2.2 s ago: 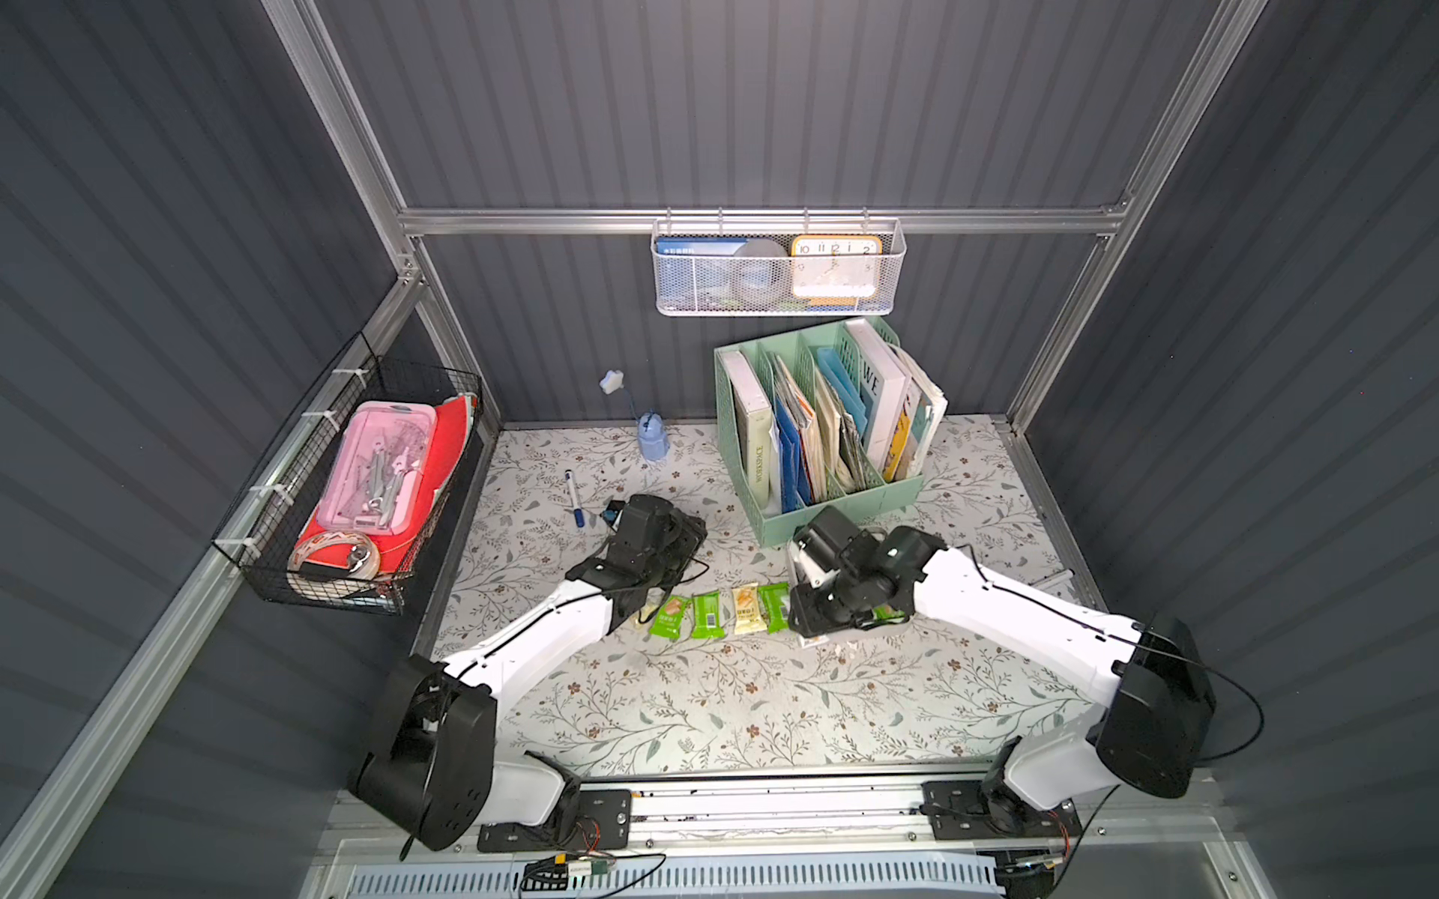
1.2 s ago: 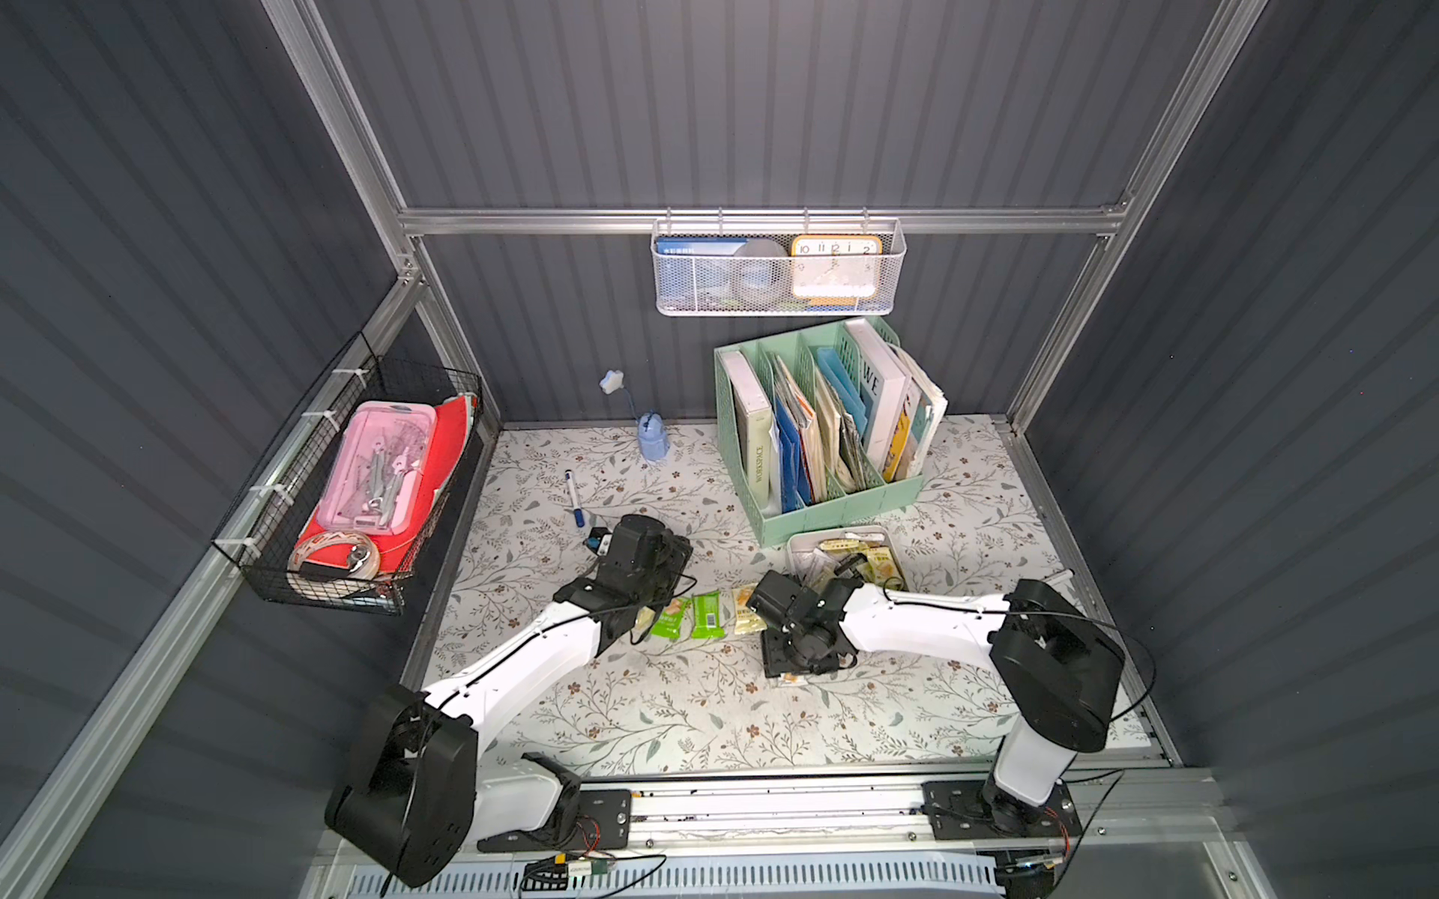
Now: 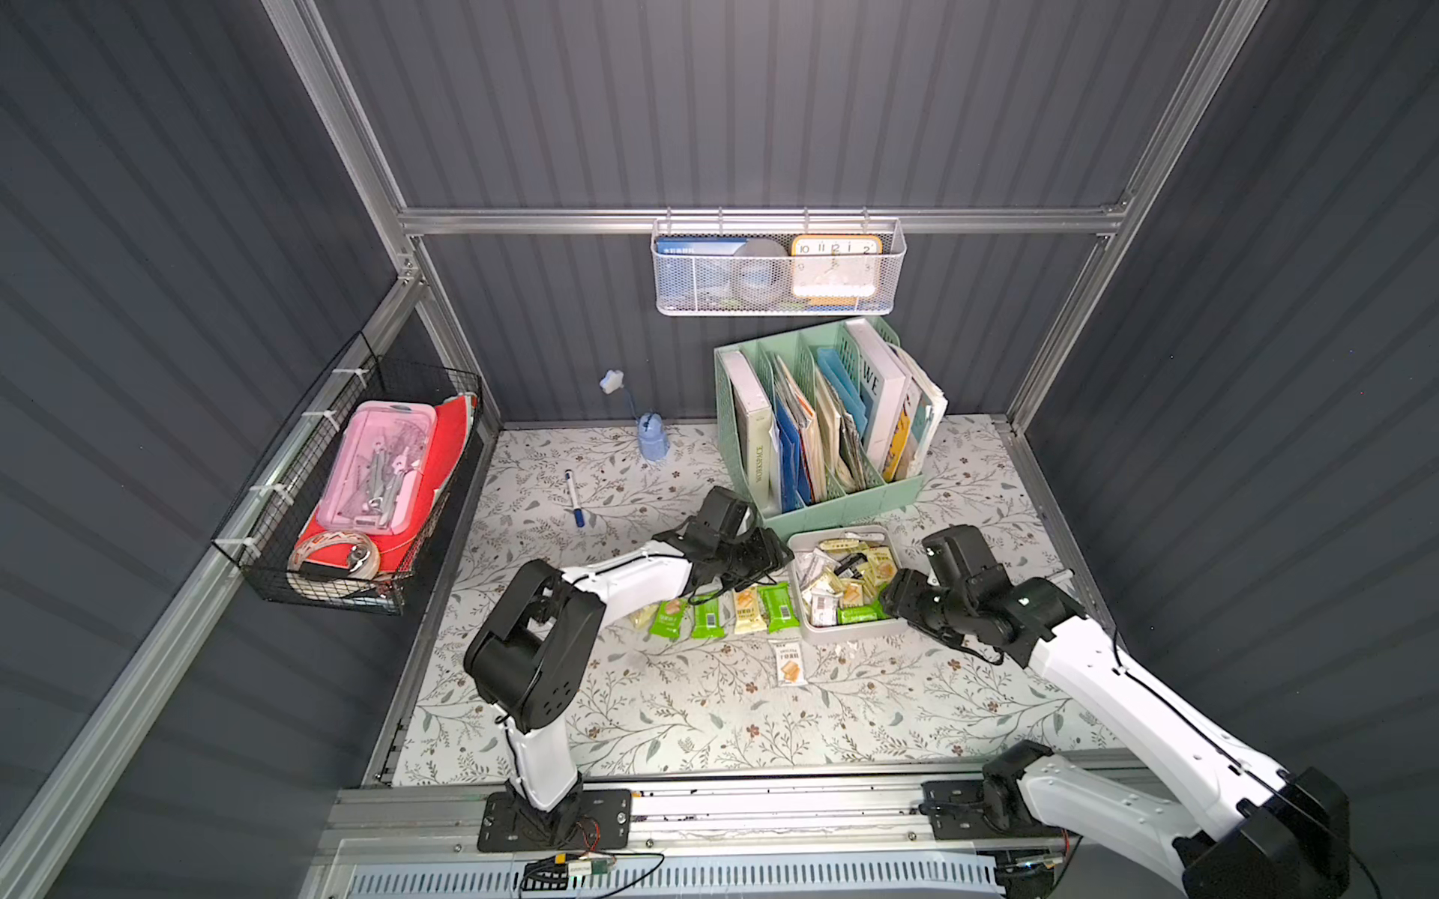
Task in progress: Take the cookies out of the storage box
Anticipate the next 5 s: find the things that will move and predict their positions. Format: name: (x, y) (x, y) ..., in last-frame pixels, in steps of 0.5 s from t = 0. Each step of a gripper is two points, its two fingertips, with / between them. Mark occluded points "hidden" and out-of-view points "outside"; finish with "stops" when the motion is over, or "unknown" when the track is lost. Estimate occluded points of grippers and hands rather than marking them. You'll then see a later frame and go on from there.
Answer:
white cookie packet: (823, 605) (827, 605) (836, 602) (836, 602) (836, 602) (836, 602) (836, 602) (836, 590) (784, 633) (755, 665) (752, 665)
robot's left gripper: (769, 571)/(794, 559) (797, 572)/(814, 564) (799, 563)/(818, 555) (729, 542)/(748, 522) (693, 562)/(710, 538) (680, 569)/(696, 544) (678, 570)/(694, 545) (673, 573)/(689, 547) (659, 579)/(674, 552) (649, 587)/(663, 559) (656, 571)/(674, 543)
robot's right gripper: (880, 597)/(912, 614) (884, 597)/(917, 616) (865, 600)/(899, 615) (833, 596)/(868, 604) (822, 598)/(858, 603) (826, 599)/(854, 601) (833, 589)/(851, 590) (841, 562)/(859, 564) (780, 601)/(797, 600) (743, 648)/(760, 644) (732, 633)/(767, 627)

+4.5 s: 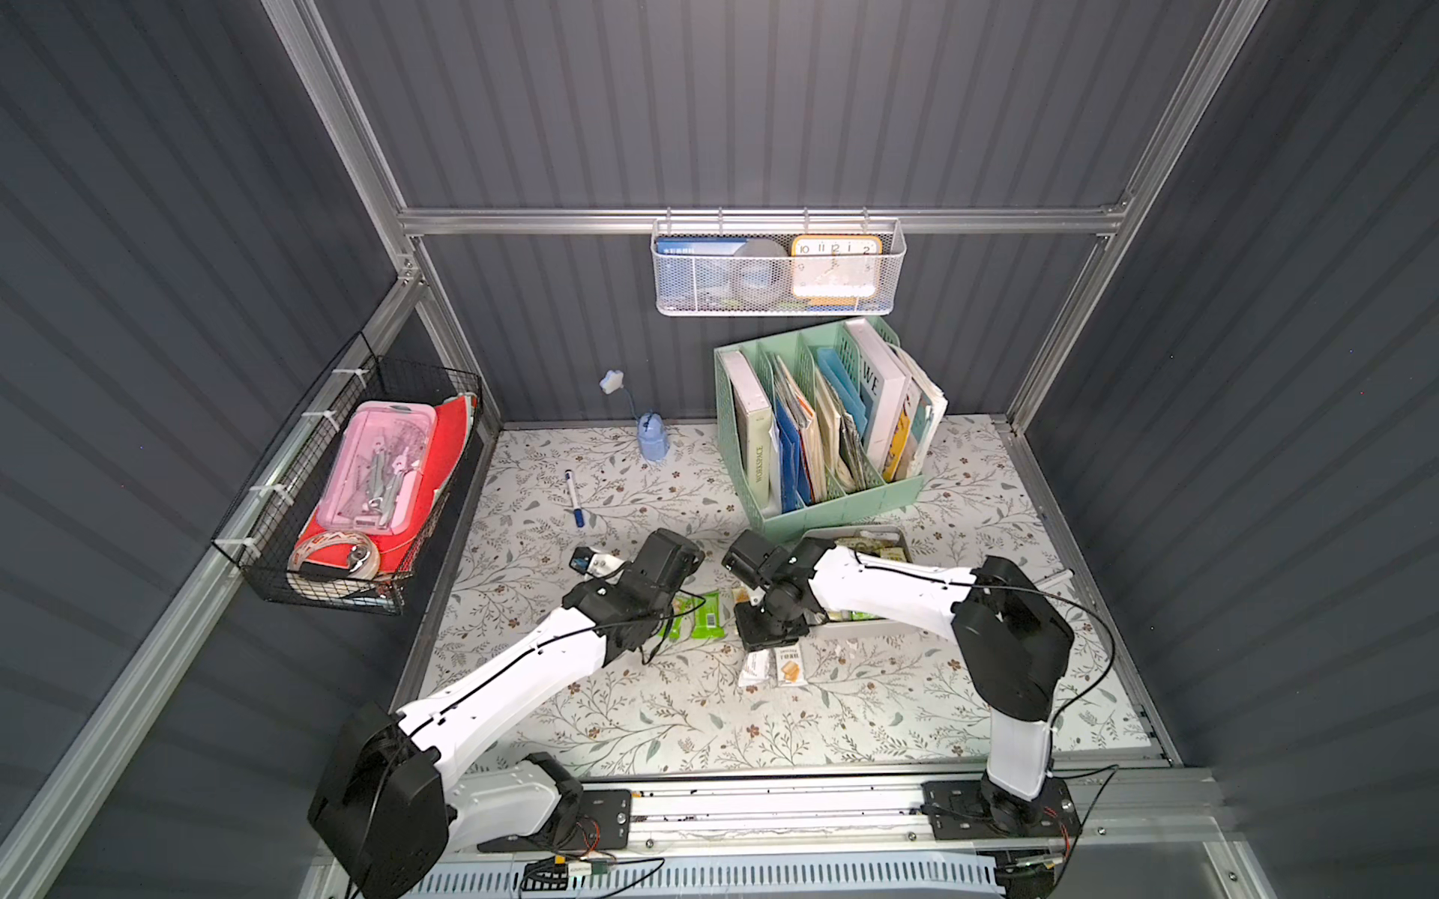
pale yellow cookie packet: hidden hidden (827, 593) (827, 593) (827, 593) (827, 593) (827, 593) (828, 588) (829, 582) (795, 605) (748, 640)
robot's left gripper: (650, 587)/(664, 559) (654, 575)/(671, 548) (721, 513)/(753, 492) (775, 550)/(804, 536) (788, 563)/(809, 552) (795, 563)/(812, 553) (795, 564)/(811, 554) (781, 555)/(800, 544) (721, 532)/(741, 514) (654, 573)/(670, 546) (635, 598)/(649, 568)
robot's right gripper: (744, 647)/(761, 644) (732, 638)/(766, 631) (831, 574)/(866, 582) (834, 587)/(863, 601) (827, 581)/(847, 591) (825, 583)/(839, 590) (830, 581)/(835, 583) (835, 576)/(836, 577) (849, 554)/(850, 554) (782, 613)/(782, 613) (723, 633)/(724, 633)

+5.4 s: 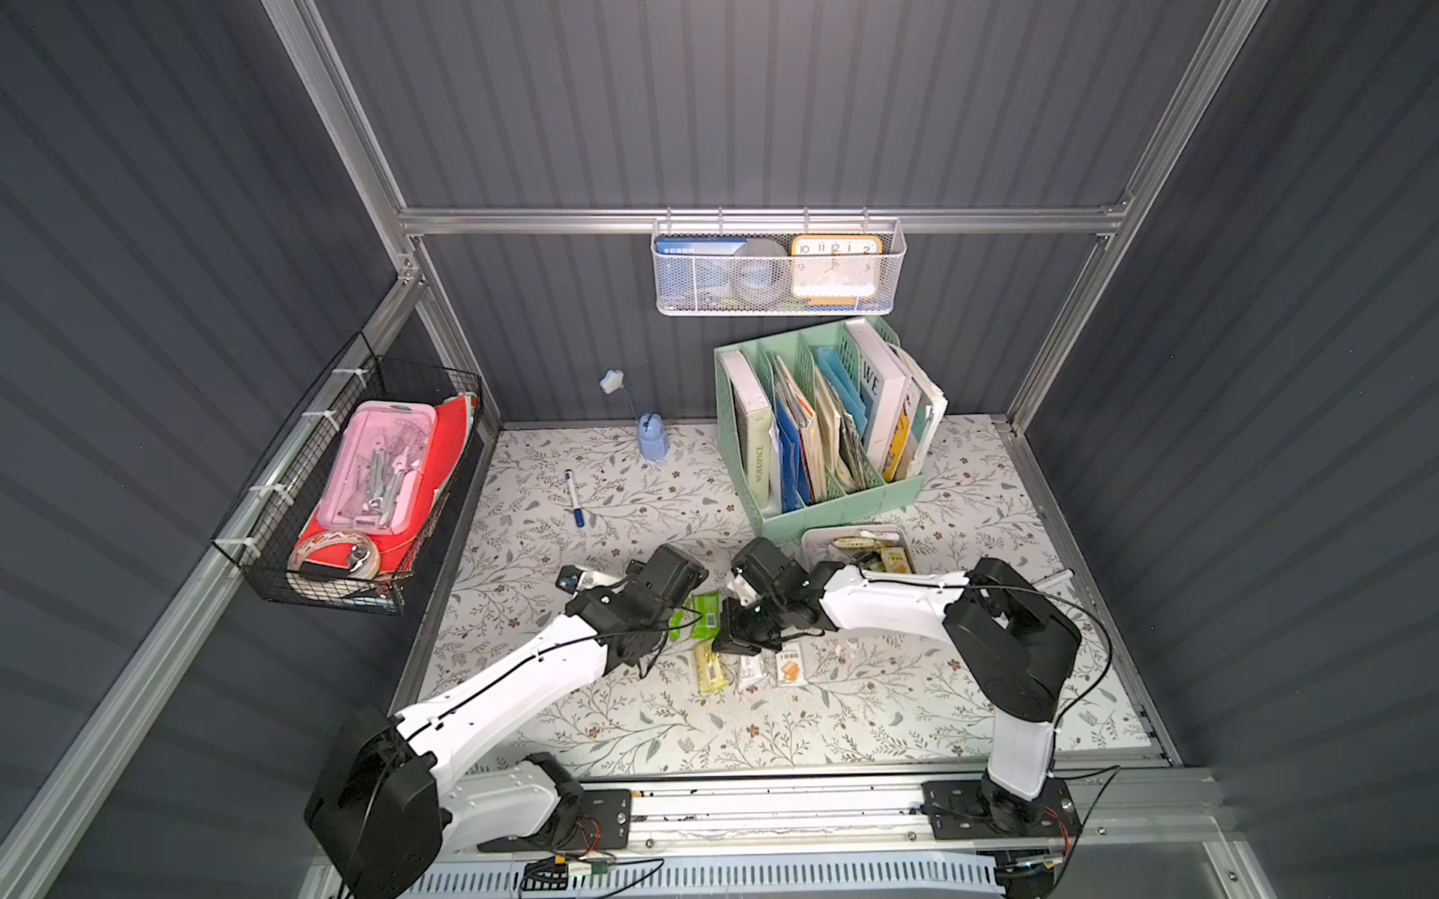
white cookie packet: hidden hidden (832, 580) (832, 580) (832, 580) (832, 580) (832, 580) (834, 573) (812, 569) (737, 627) (672, 676)
robot's left gripper: (632, 602)/(647, 571) (642, 585)/(661, 555) (721, 528)/(753, 512) (821, 532)/(862, 534) (817, 555)/(858, 569) (826, 558)/(860, 570) (828, 564)/(852, 573) (830, 552)/(849, 558) (799, 519)/(822, 523) (677, 631)/(703, 631) (652, 656)/(677, 654)
robot's right gripper: (713, 649)/(714, 650) (728, 613)/(744, 616) (877, 556)/(893, 565) (924, 566)/(941, 576) (942, 587)/(959, 597) (941, 588)/(958, 599) (937, 590)/(953, 601) (939, 593)/(955, 604) (934, 593)/(950, 604) (916, 591)/(931, 601) (913, 590)/(929, 600)

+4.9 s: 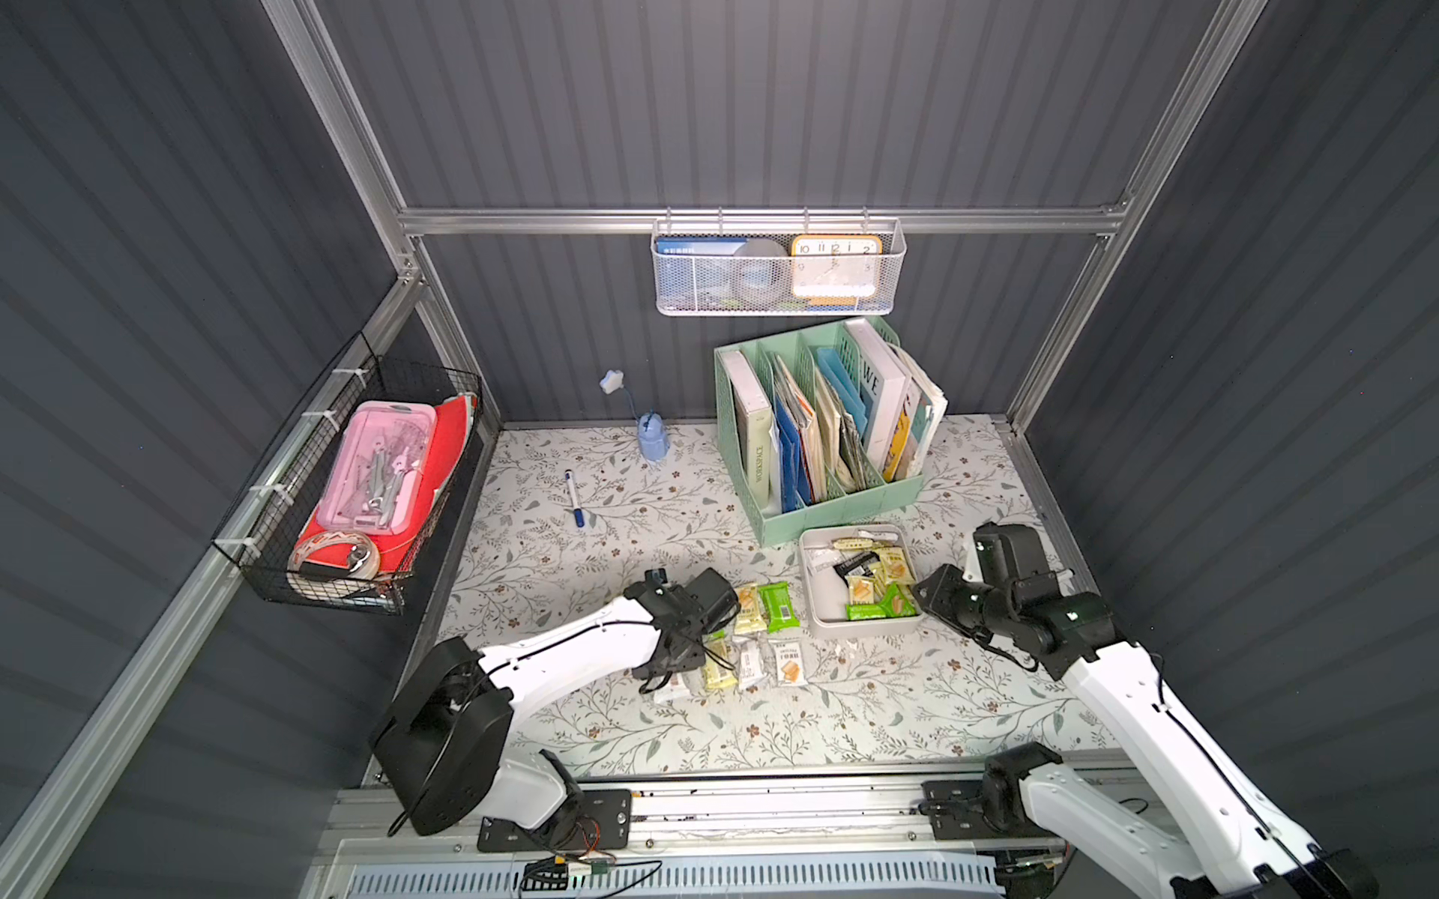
green cookie packet: (902, 600) (902, 600) (902, 600) (902, 600) (902, 600) (902, 600) (904, 599) (905, 594) (858, 597) (721, 635) (629, 653)
robot's left gripper: (652, 658)/(676, 654) (658, 641)/(696, 640) (713, 551)/(744, 532) (714, 556)/(739, 531) (704, 554)/(725, 528) (702, 557)/(722, 532) (699, 561)/(718, 537) (691, 561)/(710, 536) (671, 564)/(689, 539) (580, 577)/(591, 546) (545, 596)/(554, 561)
robot's right gripper: (913, 590)/(929, 600) (910, 591)/(925, 601) (887, 582)/(908, 592) (885, 597)/(912, 603) (880, 588)/(901, 591) (885, 597)/(899, 599) (892, 596)/(893, 596) (907, 575)/(908, 575) (857, 585)/(858, 585) (717, 621)/(718, 621) (614, 643)/(615, 643)

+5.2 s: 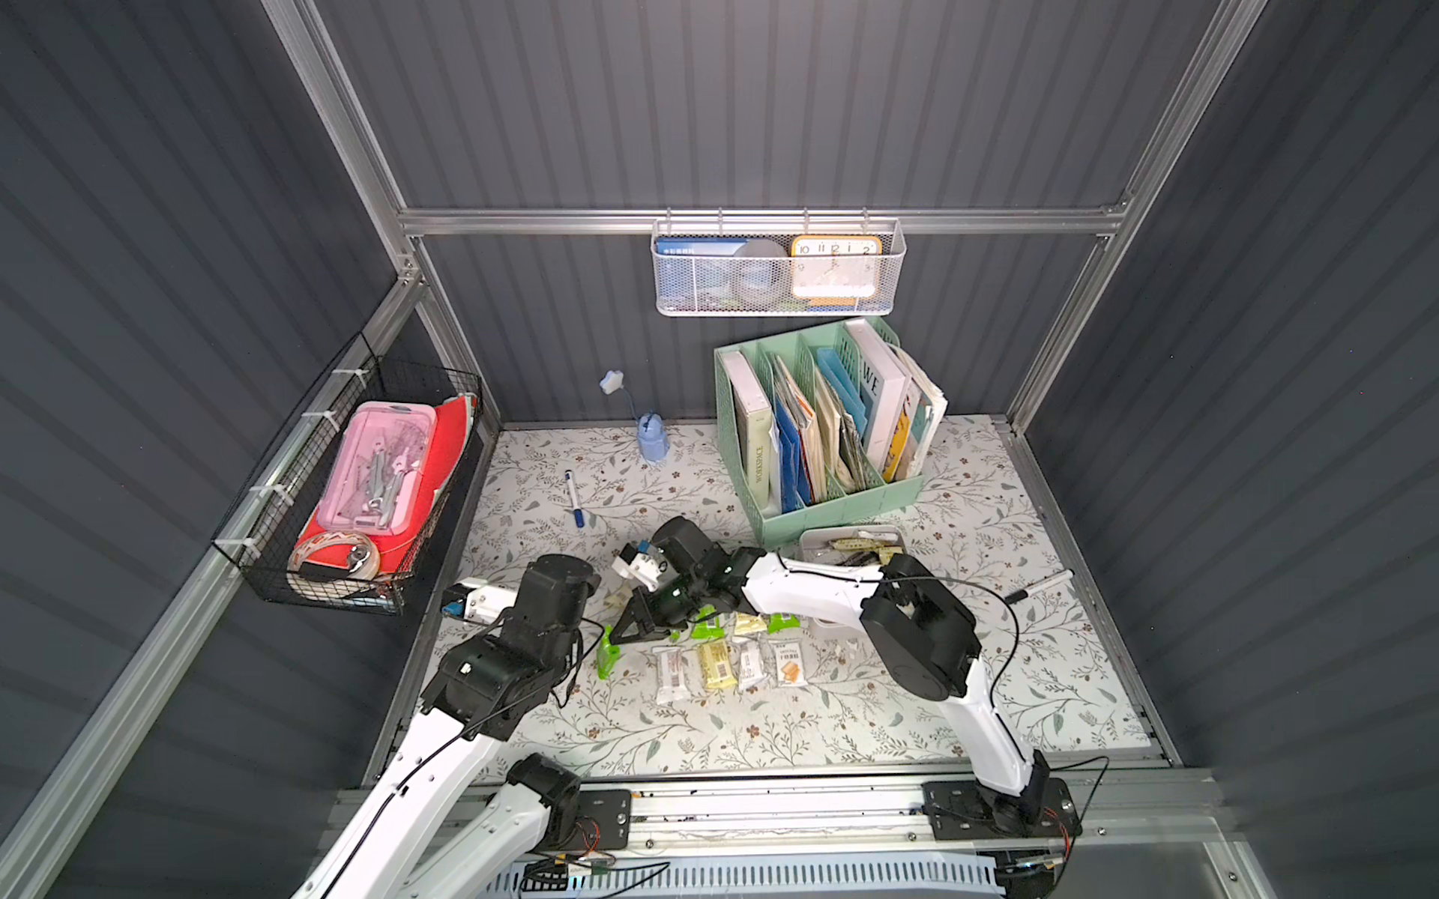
yellow and orange cookie packet: hidden hidden (861, 589) (861, 589) (861, 589) (861, 589) (861, 589) (864, 590) (872, 589) (870, 622) (848, 691)
robot's left gripper: (547, 598)/(557, 562) (565, 596)/(577, 561) (606, 561)/(625, 532) (690, 535)/(712, 515) (762, 552)/(785, 534) (773, 547)/(795, 528) (774, 549)/(796, 530) (775, 547)/(797, 528) (774, 548)/(796, 529) (755, 545)/(776, 524) (740, 559)/(761, 537)
robot's right gripper: (609, 644)/(610, 644) (632, 651)/(643, 649) (703, 587)/(716, 584) (851, 561)/(867, 565) (852, 591)/(877, 597) (845, 595)/(877, 599) (845, 598)/(873, 600) (846, 592)/(867, 593) (850, 556)/(870, 558) (851, 604)/(872, 605) (822, 685)/(844, 684)

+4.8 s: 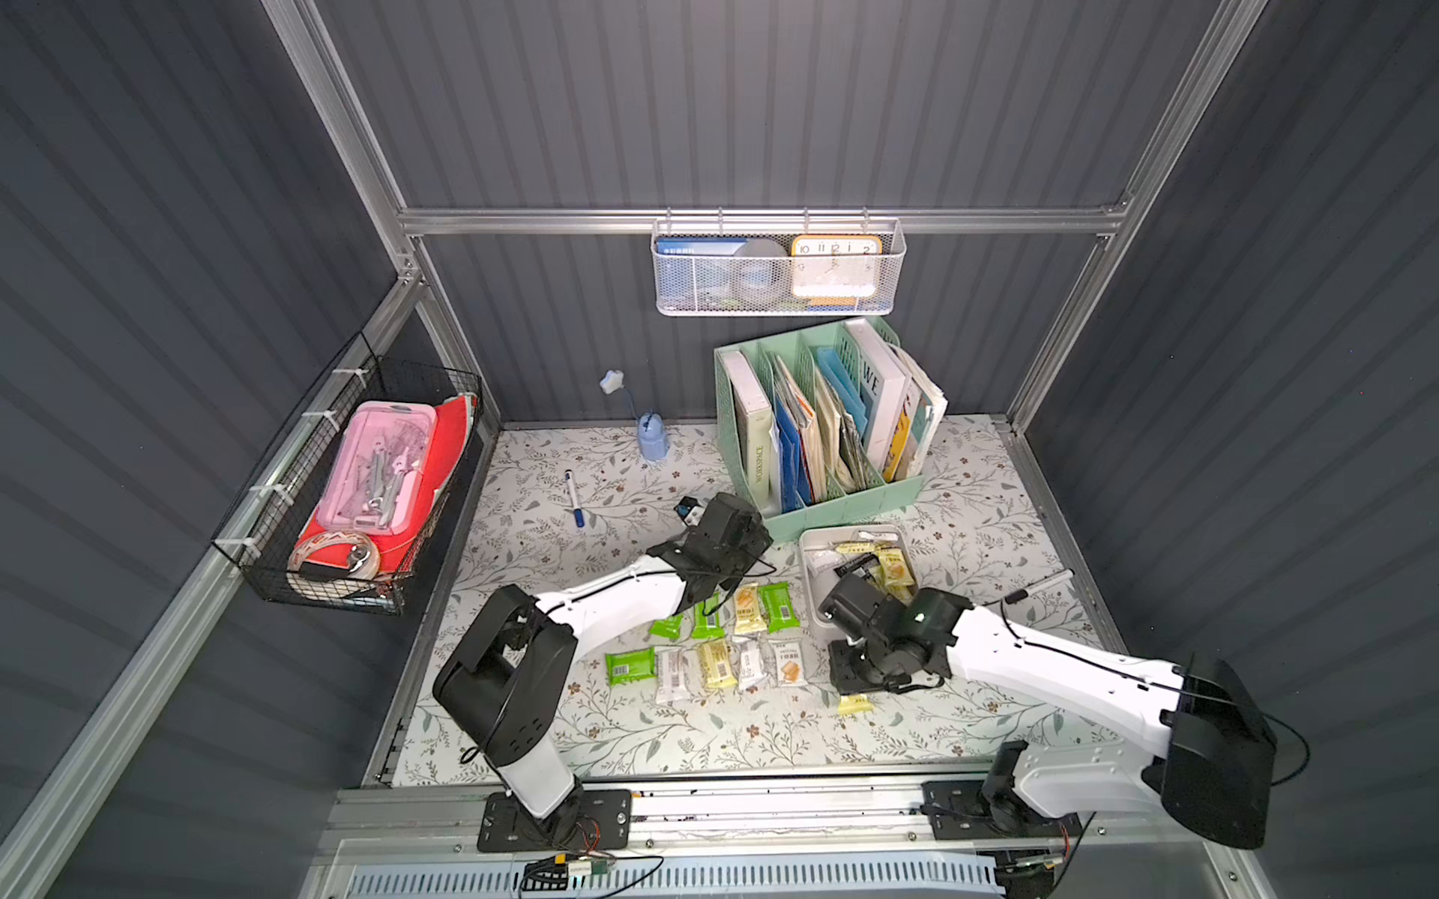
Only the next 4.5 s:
robot's left gripper: (745, 554)/(766, 532) (732, 560)/(754, 537) (742, 548)/(770, 530) (831, 543)/(870, 551) (822, 535)/(848, 561) (822, 540)/(841, 567) (817, 544)/(836, 571) (825, 555)/(844, 579) (831, 572)/(850, 590) (826, 565)/(855, 586)
robot's right gripper: (833, 679)/(855, 677) (820, 687)/(844, 686) (827, 630)/(863, 632) (923, 598)/(955, 613) (956, 611)/(990, 628) stops

